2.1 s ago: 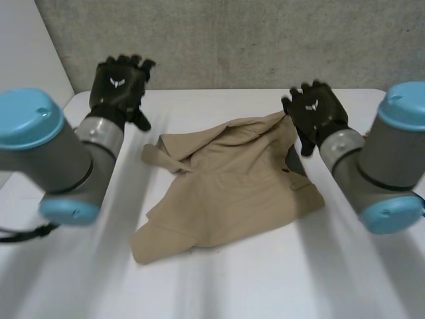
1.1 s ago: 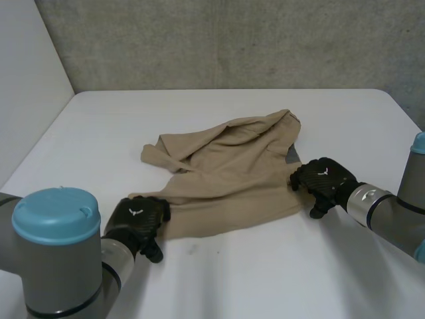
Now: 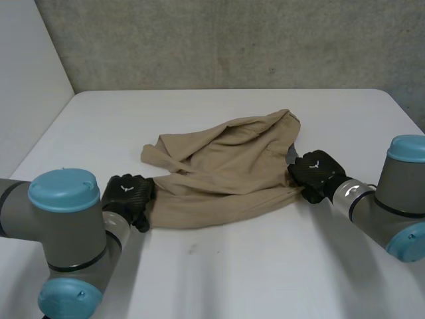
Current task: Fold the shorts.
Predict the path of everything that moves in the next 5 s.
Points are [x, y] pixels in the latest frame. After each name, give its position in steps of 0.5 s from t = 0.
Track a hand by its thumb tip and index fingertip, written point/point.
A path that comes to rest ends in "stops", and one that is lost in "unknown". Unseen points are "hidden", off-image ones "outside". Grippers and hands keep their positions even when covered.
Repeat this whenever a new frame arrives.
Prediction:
tan shorts: [222, 173] [224, 167] [227, 165] [229, 163] [174, 151] [135, 137] [142, 122] [146, 117] [148, 119] [150, 121] [213, 137]
left robot hand: [144, 229]/[153, 197] [145, 207]/[151, 181] [137, 154]/[142, 131] [129, 100]/[133, 80] [118, 107]/[124, 80] [112, 100]/[120, 69] [117, 51]/[124, 27] [117, 34]/[123, 11] [112, 36]/[119, 13] [107, 39]/[114, 14] [97, 96]/[106, 68]
right robot hand: [309, 198]/[293, 180] [313, 191]/[299, 172] [325, 153]/[312, 136] [336, 116]/[326, 101] [324, 124]/[313, 89] [292, 148]/[282, 104] [240, 180]/[234, 151] [230, 179]/[225, 157] [247, 156]/[241, 136] [264, 132]/[258, 115] [336, 95]/[322, 70]

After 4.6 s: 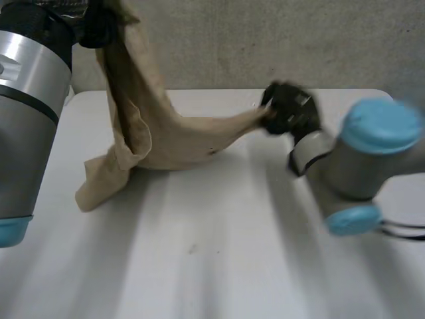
tan shorts: [150, 122] [229, 141] [238, 185] [236, 42] [230, 149] [230, 188] [227, 213] [226, 213] [222, 213] stops
left robot hand: [106, 40]/[113, 15] [94, 110]/[104, 81] [131, 152]/[141, 131] outside [138, 201]/[150, 179] [120, 264]/[136, 236] [137, 209]/[169, 144] [148, 179]/[165, 147] [137, 176]/[150, 147] [146, 172]/[158, 143] [136, 180]/[146, 151]
right robot hand: [267, 128]/[262, 110] [353, 86]/[337, 60] [337, 159]/[320, 138] outside [312, 158]/[299, 137] [337, 217]/[315, 193] [350, 242]/[318, 209] [348, 239]/[318, 207] [346, 239]/[318, 207] stops

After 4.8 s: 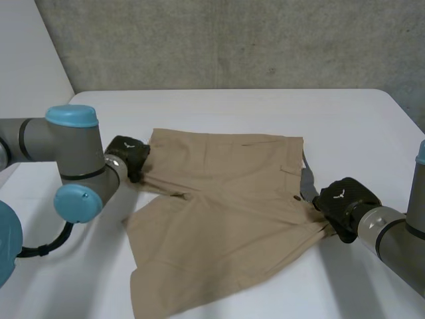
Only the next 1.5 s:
left robot hand: [138, 179]/[146, 160] [132, 181]/[145, 136] [153, 291]/[168, 232] [158, 318]/[171, 280]
right robot hand: [346, 240]/[317, 207] [342, 233]/[315, 200] [315, 204]/[300, 181] [307, 196]/[296, 176]

